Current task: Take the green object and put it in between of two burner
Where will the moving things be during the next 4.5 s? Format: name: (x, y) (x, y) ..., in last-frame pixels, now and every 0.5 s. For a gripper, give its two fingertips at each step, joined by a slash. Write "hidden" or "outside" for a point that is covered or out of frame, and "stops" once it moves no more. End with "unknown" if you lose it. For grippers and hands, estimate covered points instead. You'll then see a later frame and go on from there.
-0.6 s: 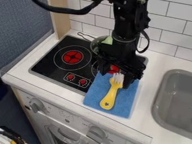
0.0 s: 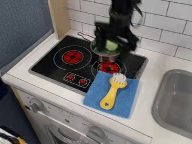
green toy pear: (110, 43) (110, 43) (110, 43) (109, 43) (109, 40) (106, 34) (93, 42) (76, 59) (77, 69) (79, 69)
black robot gripper: (100, 51)/(122, 59) (101, 47)/(121, 55) (101, 44)/(120, 51) (101, 43)/(118, 48) (101, 39)/(116, 44) (98, 33)/(114, 38) (83, 41)/(100, 47) (68, 58)/(84, 65) (68, 68)/(86, 75) (70, 68)/(89, 75)

